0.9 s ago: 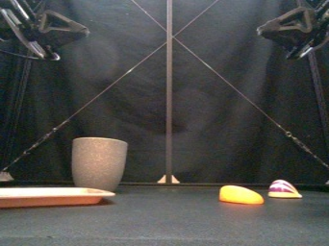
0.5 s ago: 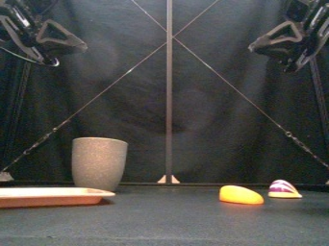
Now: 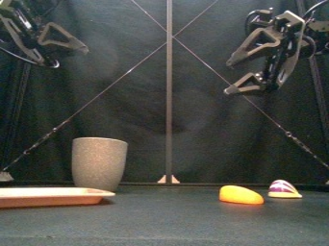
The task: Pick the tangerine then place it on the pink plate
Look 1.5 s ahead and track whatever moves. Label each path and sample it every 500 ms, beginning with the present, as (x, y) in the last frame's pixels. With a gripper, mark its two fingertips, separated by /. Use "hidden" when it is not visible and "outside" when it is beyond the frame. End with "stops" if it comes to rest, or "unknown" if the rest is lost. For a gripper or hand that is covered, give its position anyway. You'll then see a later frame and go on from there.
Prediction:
left gripper: (88, 50)/(86, 52) (88, 49)/(87, 51) (88, 53)/(87, 55) (87, 57)/(85, 59)
right gripper: (227, 64)/(225, 92) (243, 118)/(240, 147) (244, 157)/(240, 175) (241, 185)/(239, 189)

